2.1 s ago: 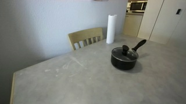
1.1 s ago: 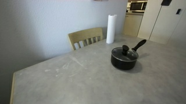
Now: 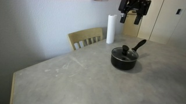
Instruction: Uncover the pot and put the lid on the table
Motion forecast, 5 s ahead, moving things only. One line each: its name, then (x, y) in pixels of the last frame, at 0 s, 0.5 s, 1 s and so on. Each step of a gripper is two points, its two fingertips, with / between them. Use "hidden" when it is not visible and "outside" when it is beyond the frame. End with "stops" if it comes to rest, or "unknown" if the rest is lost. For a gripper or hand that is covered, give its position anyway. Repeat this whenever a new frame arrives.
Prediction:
glass lid with black knob: (125, 53) (125, 53) (125, 53) (125, 53) (125, 53) (124, 53) (123, 52) (123, 51) (128, 44) (143, 41) (157, 39)
gripper: (135, 24)/(123, 23) (138, 33)/(123, 34) (135, 45)/(120, 44) (131, 46)/(118, 46) (131, 48)/(118, 48) (128, 51)/(122, 51) (127, 52)/(121, 52) (126, 48)/(121, 48) (130, 41)/(124, 41) (147, 38)/(141, 38) (165, 35)/(158, 36)

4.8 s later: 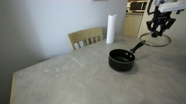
glass lid with black knob: (155, 39) (160, 39) (162, 42) (159, 45) (156, 49) (153, 51) (151, 52) (150, 53) stops
gripper: (159, 36)/(153, 36) (166, 36)/(160, 36) (167, 39)/(162, 39) (163, 43)/(159, 43) (159, 46)/(156, 47) (159, 50)/(155, 51) (156, 50)/(153, 51) (153, 50)/(149, 50) (153, 50)/(149, 51) (155, 49)/(149, 51) (161, 46)/(152, 47)

